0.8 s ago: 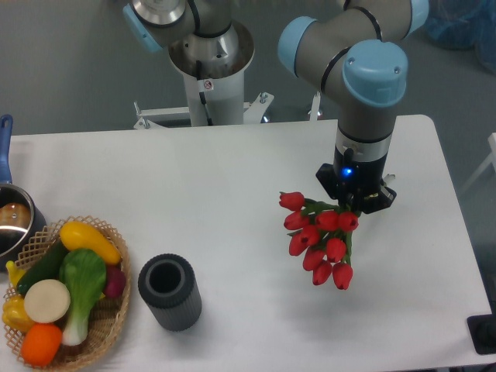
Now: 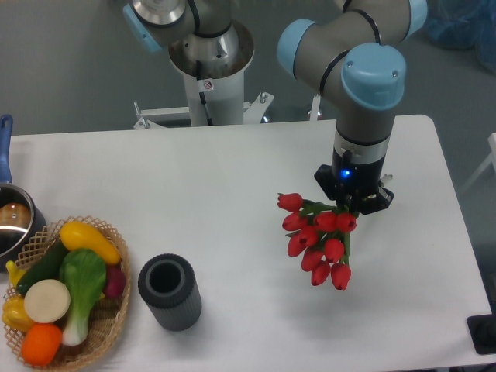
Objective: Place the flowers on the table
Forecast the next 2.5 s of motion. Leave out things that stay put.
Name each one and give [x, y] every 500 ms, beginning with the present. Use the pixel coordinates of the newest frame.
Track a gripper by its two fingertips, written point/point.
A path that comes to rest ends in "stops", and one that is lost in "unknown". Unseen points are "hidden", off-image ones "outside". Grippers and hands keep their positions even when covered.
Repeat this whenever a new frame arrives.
red tulip bouquet: [327, 231] [312, 235] [290, 243] [281, 255] [276, 255] [276, 255]
gripper: [352, 218]/[345, 215] [335, 224]/[328, 220] [315, 233]/[308, 229] [304, 245]/[292, 237] [306, 247]/[290, 235] [324, 252]/[288, 228]

